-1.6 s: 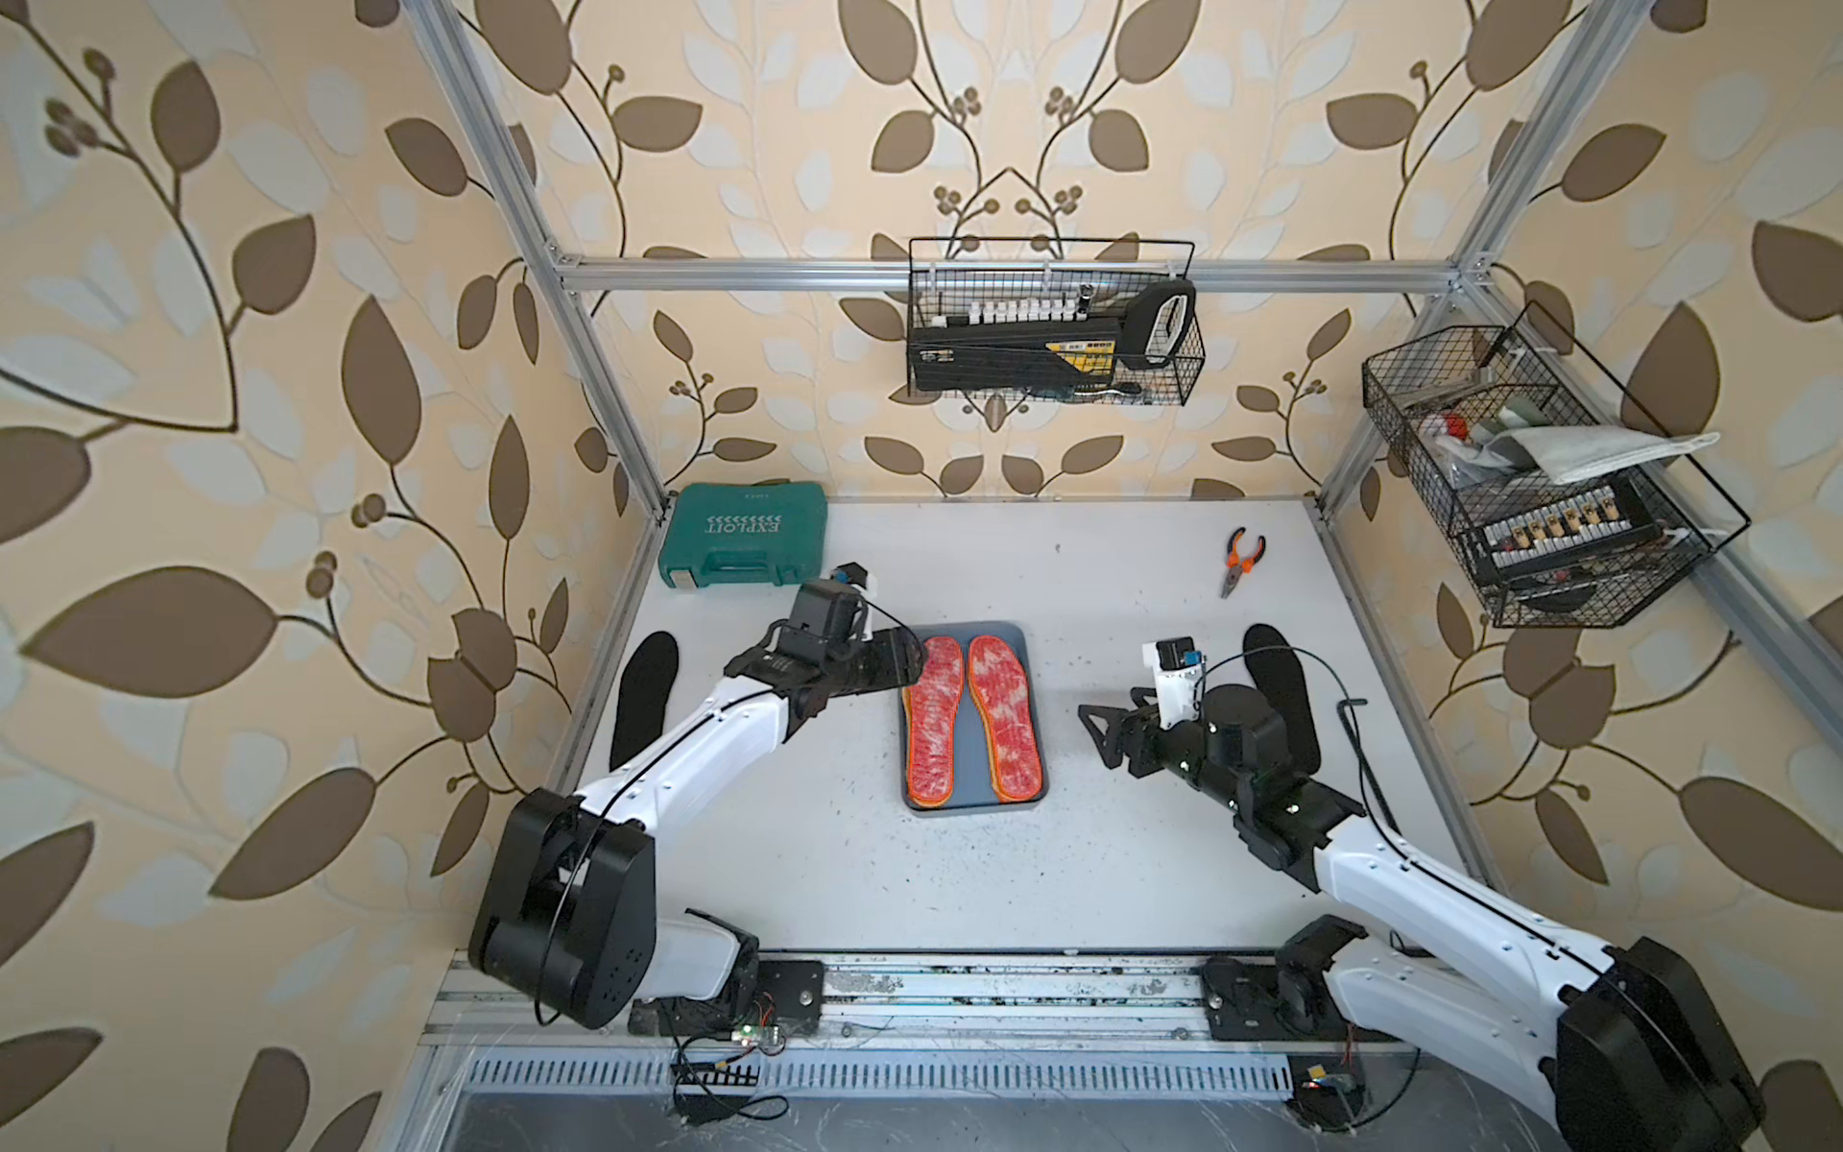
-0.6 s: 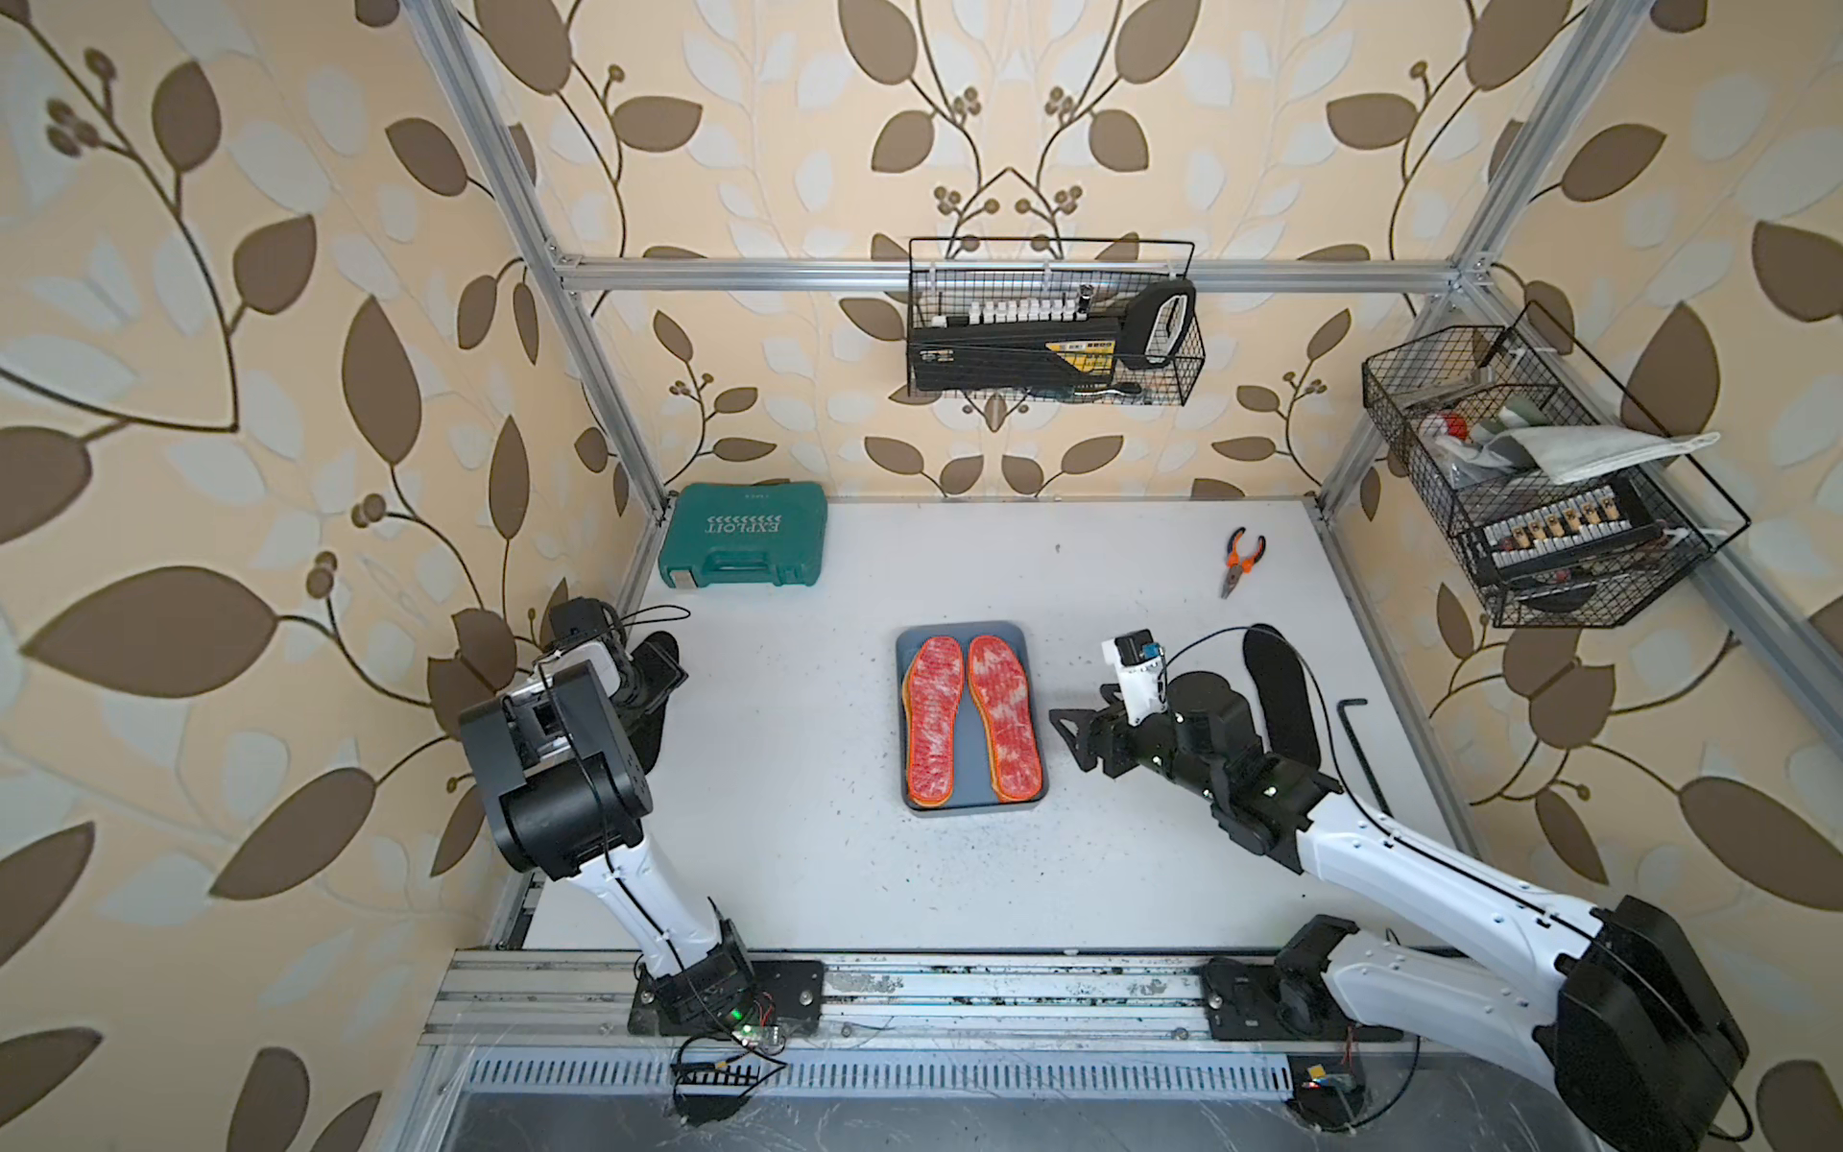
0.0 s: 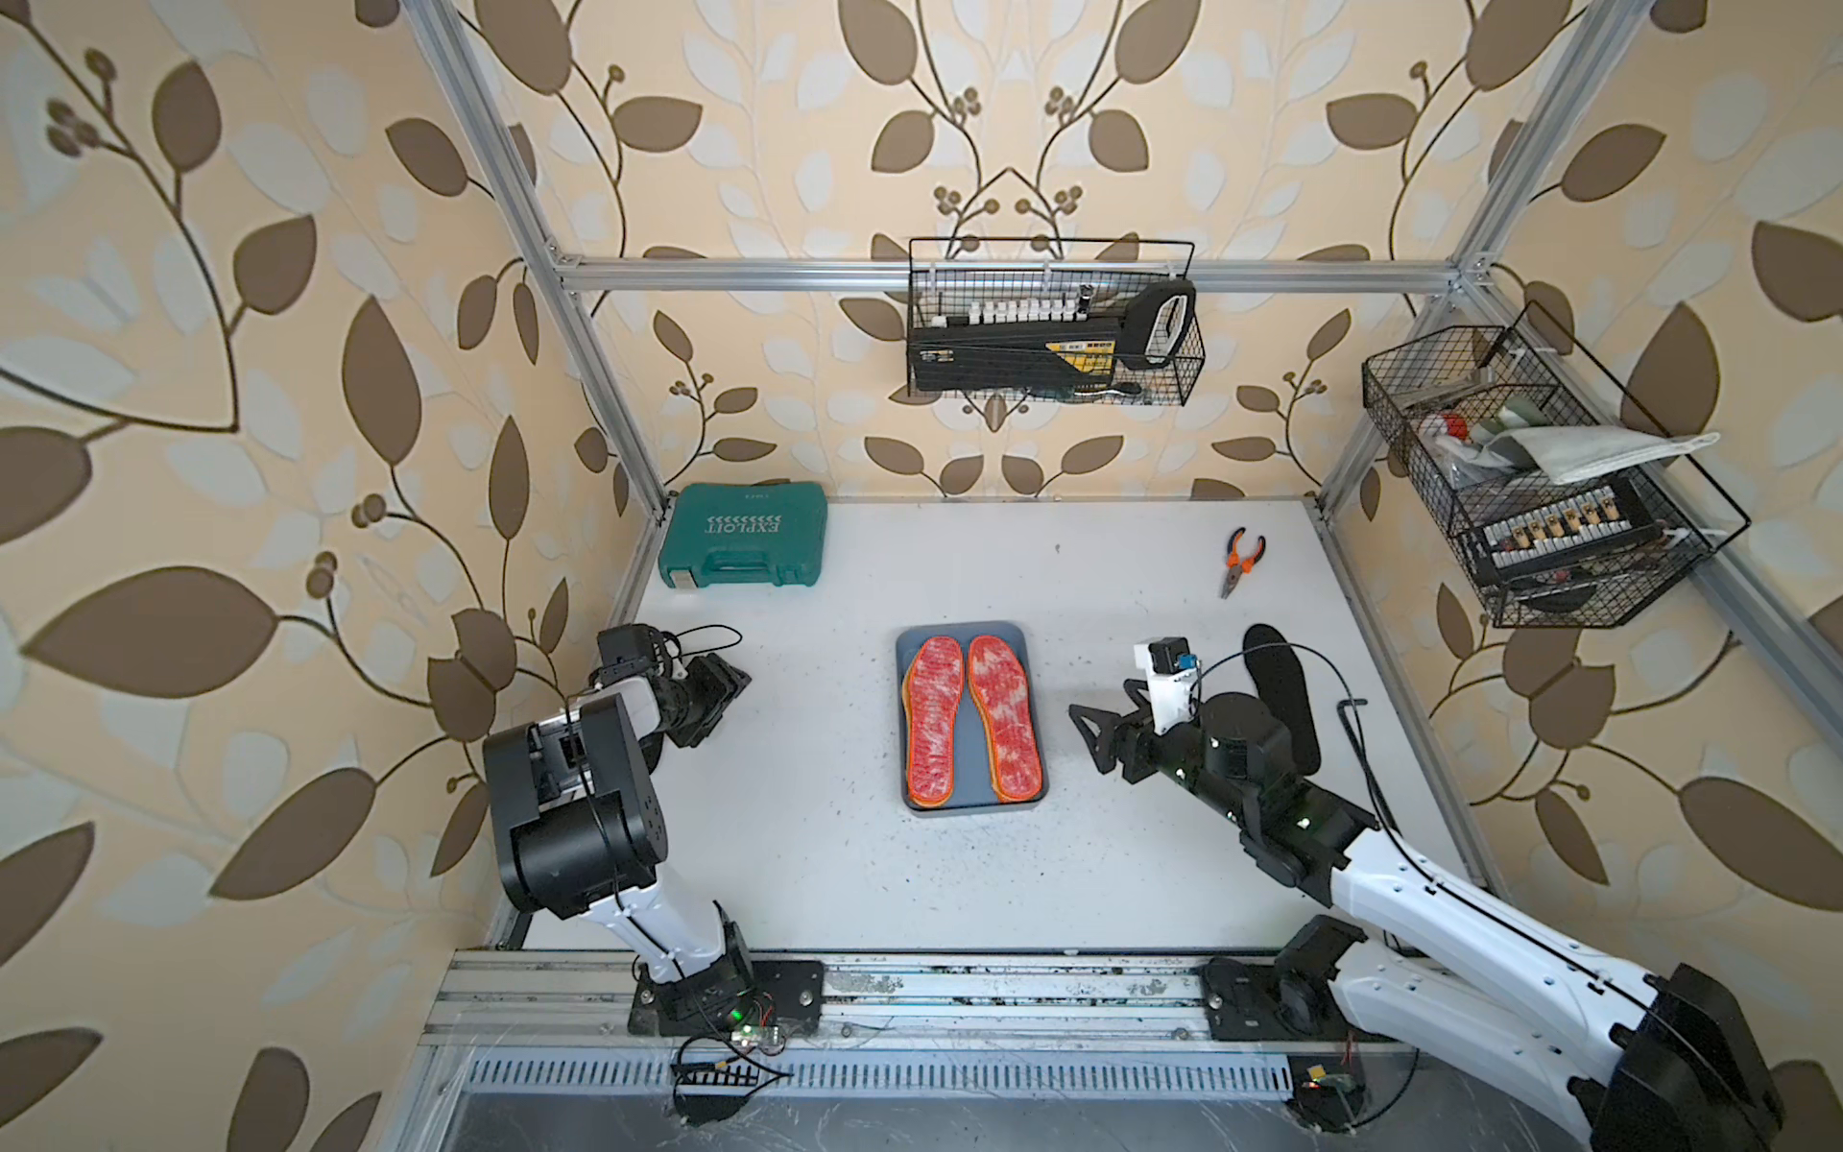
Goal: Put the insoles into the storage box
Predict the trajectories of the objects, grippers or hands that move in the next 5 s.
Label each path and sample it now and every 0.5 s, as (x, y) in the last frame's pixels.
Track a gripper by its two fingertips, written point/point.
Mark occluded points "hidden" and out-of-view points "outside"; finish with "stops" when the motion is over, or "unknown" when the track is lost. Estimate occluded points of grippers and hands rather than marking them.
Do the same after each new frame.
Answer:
black insole: (642, 700) (645, 701) (652, 700) (686, 681) (744, 649) (763, 642) (763, 642) (779, 636) (792, 638) (844, 688) (860, 693)
left gripper: (729, 697)/(752, 677) (682, 691)/(702, 670) (650, 685)/(667, 665) (684, 679)/(697, 661) (747, 673)/(758, 657) (753, 679)/(766, 660) (740, 668)/(755, 650) (756, 653)/(768, 636) (769, 655)/(781, 638) (825, 692)/(828, 675) (842, 694)/(842, 679)
right gripper: (1100, 769)/(1071, 706) (1100, 771)/(1070, 707) (1101, 771)/(1069, 707) (1107, 770)/(1075, 703) (1110, 770)/(1079, 701) (1112, 769)/(1080, 700) (1087, 788)/(1053, 731) stops

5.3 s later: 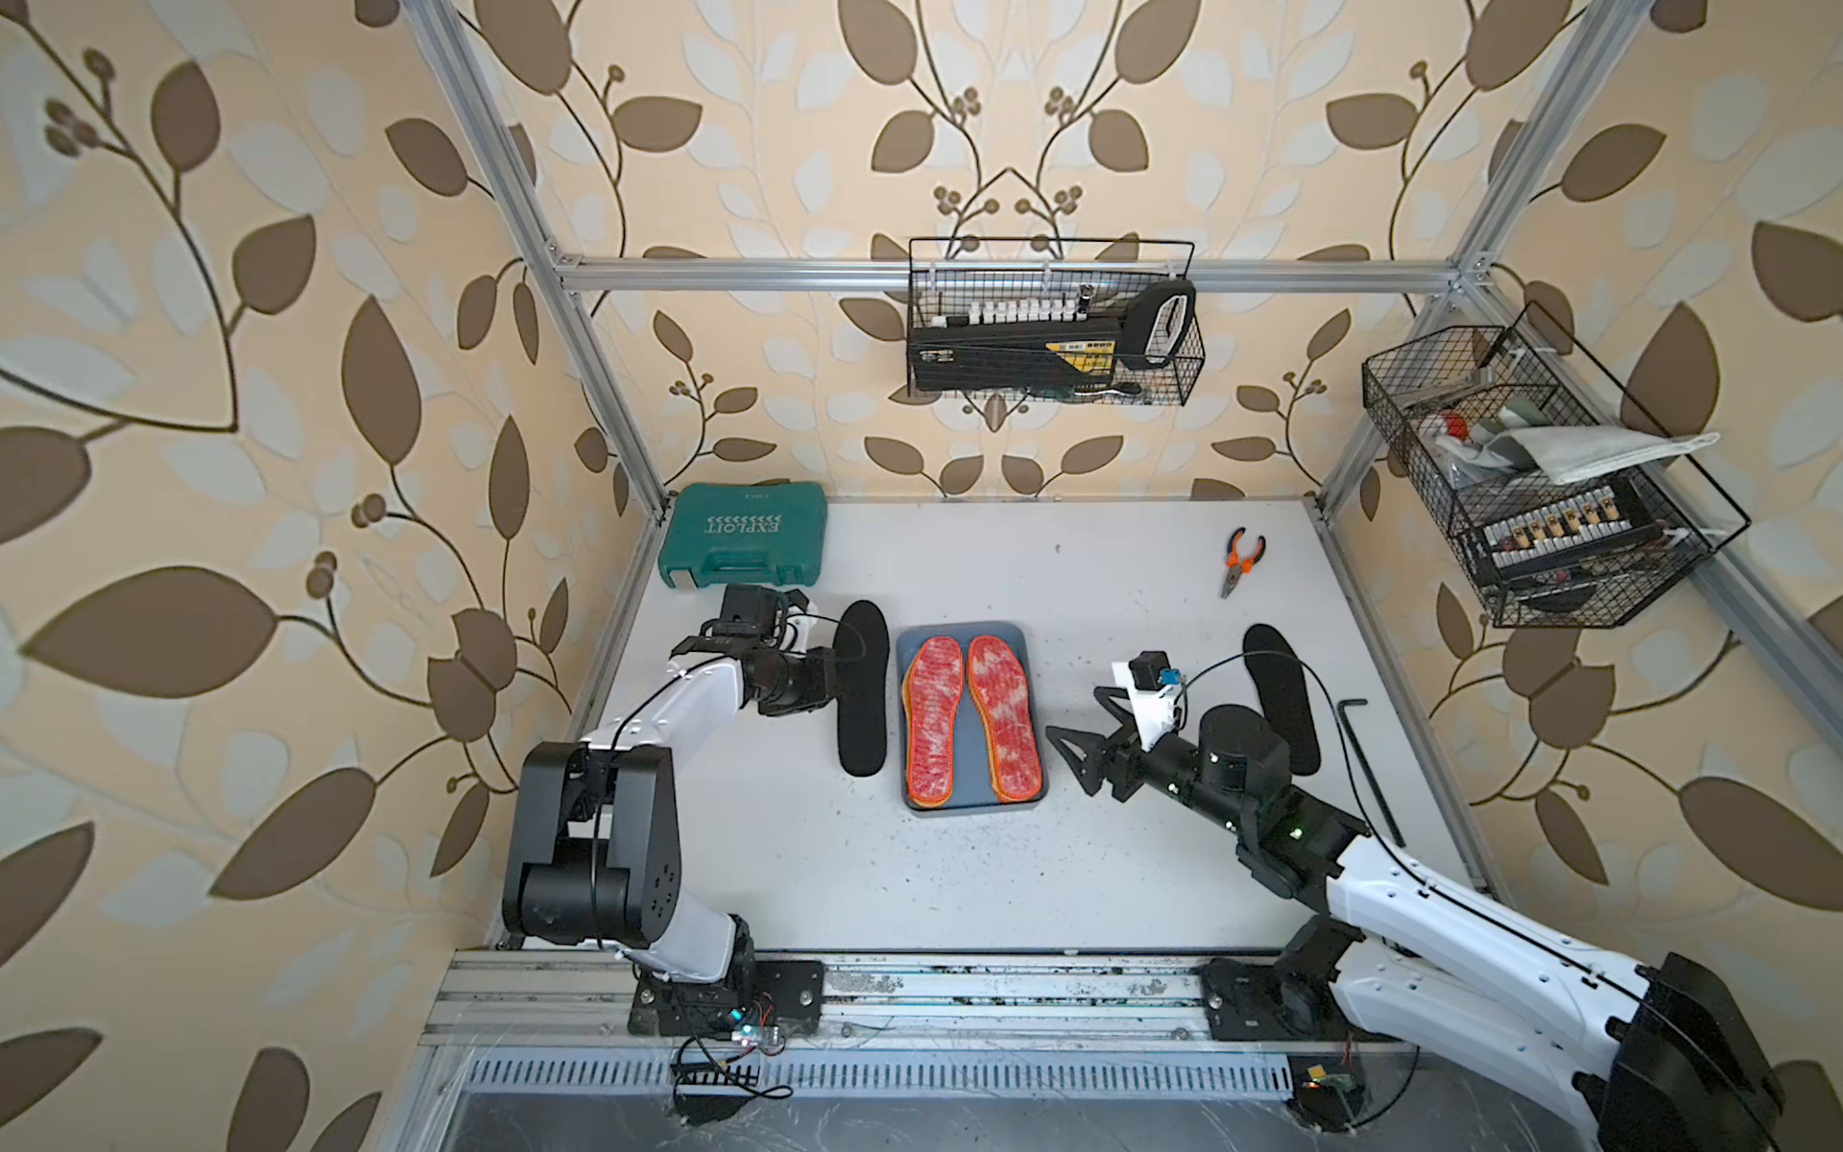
black insole: (861, 685) (876, 671) (909, 675) (944, 699) (938, 711) (935, 717) (931, 720) stops
left gripper: (844, 688)/(844, 674) (854, 680)/(854, 665) (883, 687)/(883, 672) (918, 704)/(918, 690) stops
right gripper: (1091, 795)/(1045, 729) (1091, 795)/(1048, 729) (1091, 795)/(1048, 729) (1091, 795)/(1048, 729) (1091, 795)/(1048, 729) (1091, 795)/(1048, 729) (1091, 795)/(1048, 729) (1091, 795)/(1048, 729) (1091, 795)/(1048, 729) (1126, 725)/(1111, 668) (1249, 663)/(1269, 620)

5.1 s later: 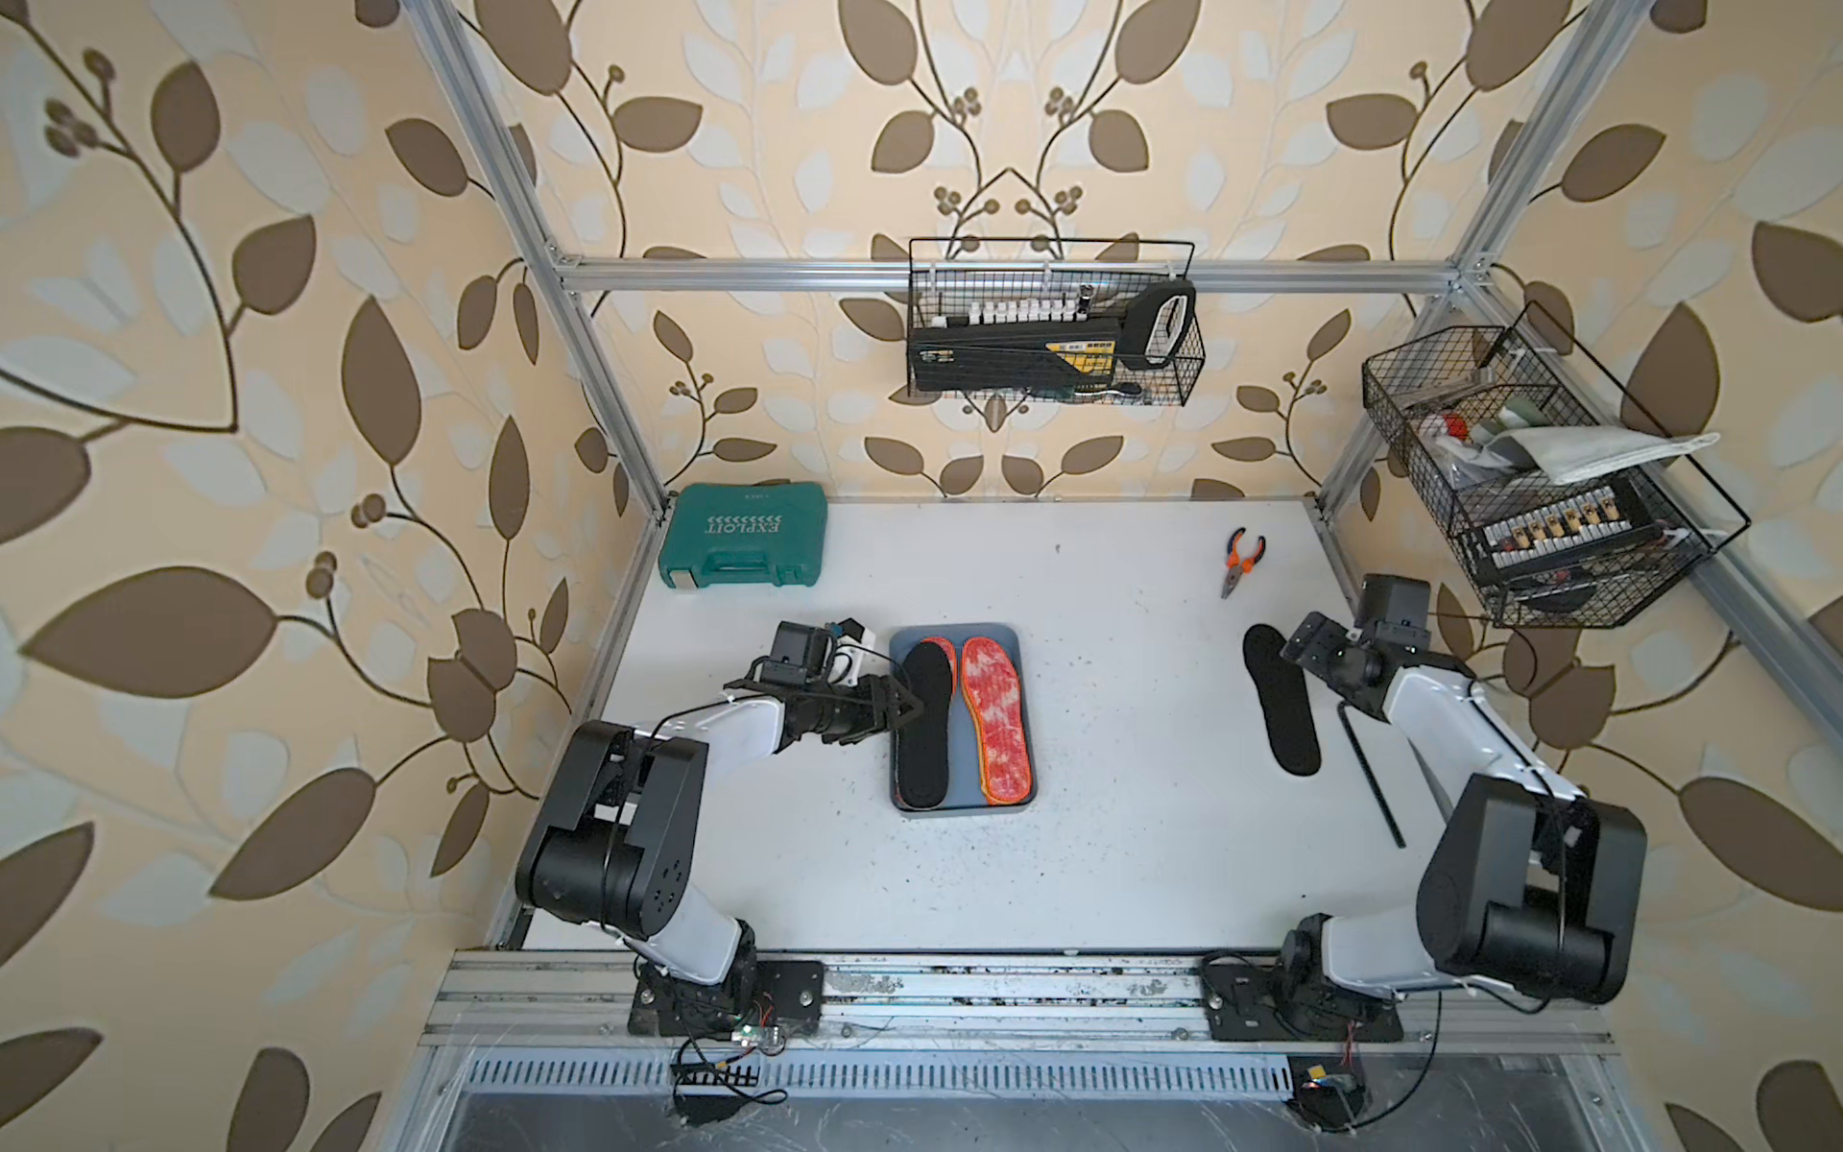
black insole: (1281, 697) (1281, 697) (1271, 697) (1233, 695) (1192, 704) (1159, 717) (1152, 720) (1150, 718) (1137, 706) (1118, 690) (1086, 678)
left gripper: (916, 717)/(919, 697) (931, 713)/(934, 693) (925, 703)/(928, 679) (908, 711)/(913, 684) (917, 734)/(924, 707) (930, 748)/(938, 720) (936, 756)/(946, 727) (939, 760)/(950, 732) (936, 758)/(948, 730) stops
right gripper: (1284, 657)/(1310, 616) (1273, 657)/(1293, 620) (1267, 662)/(1283, 631) (1247, 672)/(1261, 642) (1210, 681)/(1217, 655) (1179, 692)/(1175, 673) (1174, 712)/(1172, 689) (1167, 727)/(1172, 703) (1153, 717)/(1155, 698) (1138, 704)/(1139, 688) (1111, 695)/(1111, 680)

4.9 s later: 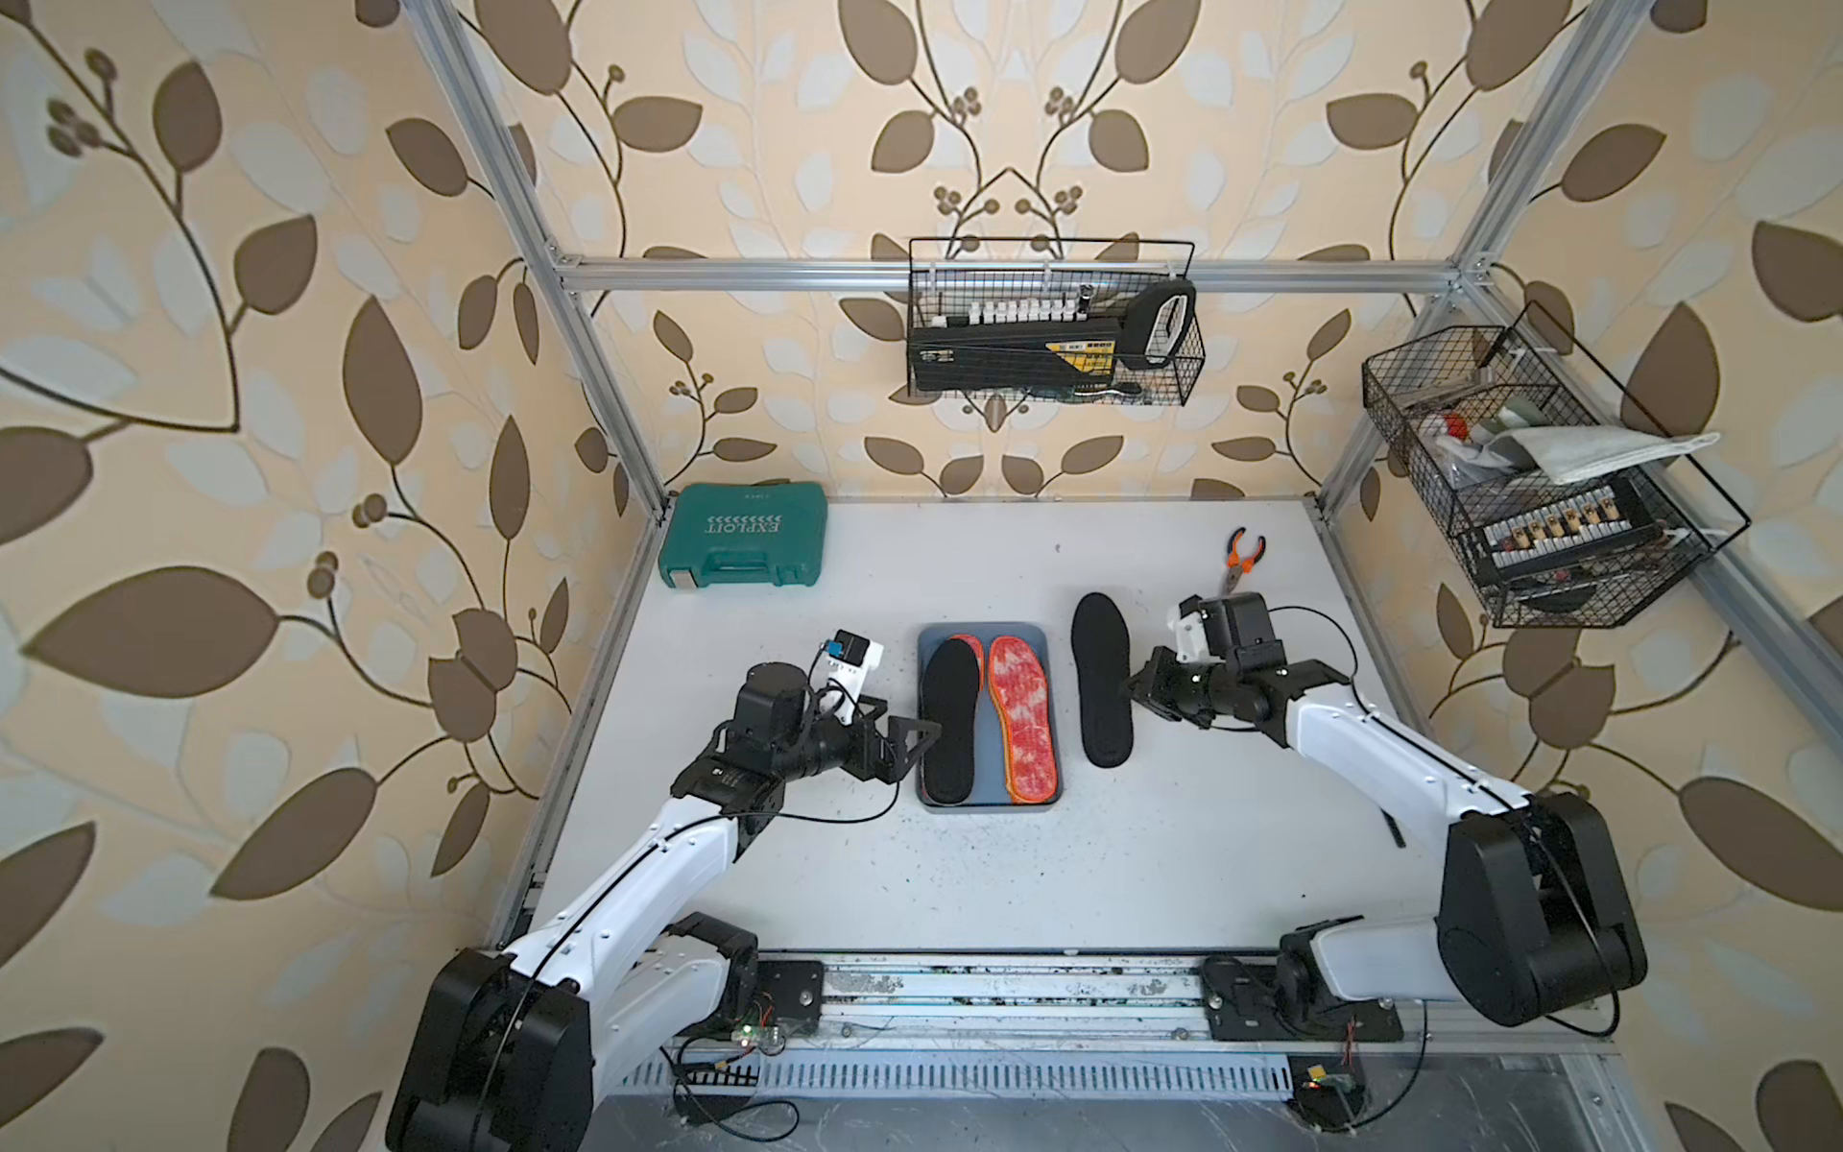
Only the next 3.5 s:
black insole: (1103, 677) (1026, 686) (1015, 697) (1018, 704) stops
left gripper: (927, 752)/(939, 726) (919, 752)/(933, 723) (919, 752)/(933, 723) (919, 752)/(933, 723) (919, 752)/(933, 723) (905, 747)/(915, 712) (809, 728)/(823, 672) (651, 740)/(755, 700)
right gripper: (1126, 694)/(1126, 680) (1055, 700)/(1055, 686) (1043, 710)/(1043, 696) (1047, 715)/(1047, 701) (1054, 717)/(1054, 699) (1074, 711)/(1074, 681) (1150, 687)/(1149, 636) (1204, 694)/(1212, 648)

